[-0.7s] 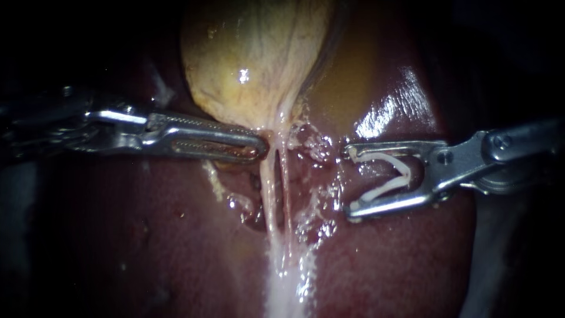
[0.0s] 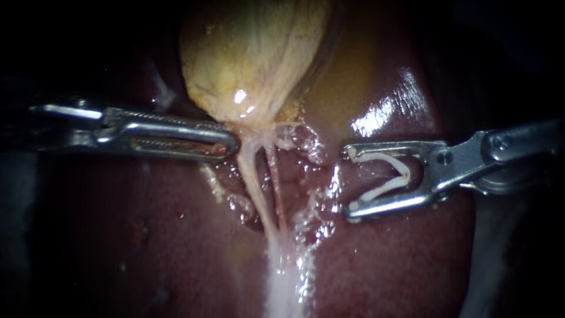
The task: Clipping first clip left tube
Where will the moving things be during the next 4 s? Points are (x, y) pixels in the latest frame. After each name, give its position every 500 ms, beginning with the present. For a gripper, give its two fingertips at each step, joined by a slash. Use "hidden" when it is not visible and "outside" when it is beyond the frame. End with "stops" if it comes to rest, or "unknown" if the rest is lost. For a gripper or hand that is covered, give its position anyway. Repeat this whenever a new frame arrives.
white surgical clip: (381, 178) (352, 190) (324, 203) (298, 218) (272, 235) (257, 246) (257, 246) (255, 244) (254, 241)
right gripper: (343, 151)/(345, 215) (316, 165)/(317, 227) (289, 178)/(290, 239) (263, 195)/(263, 254) (238, 213)/(237, 270) (223, 225)/(223, 280) (223, 229)/(225, 275) (221, 239)/(223, 258) (223, 240)/(223, 251)

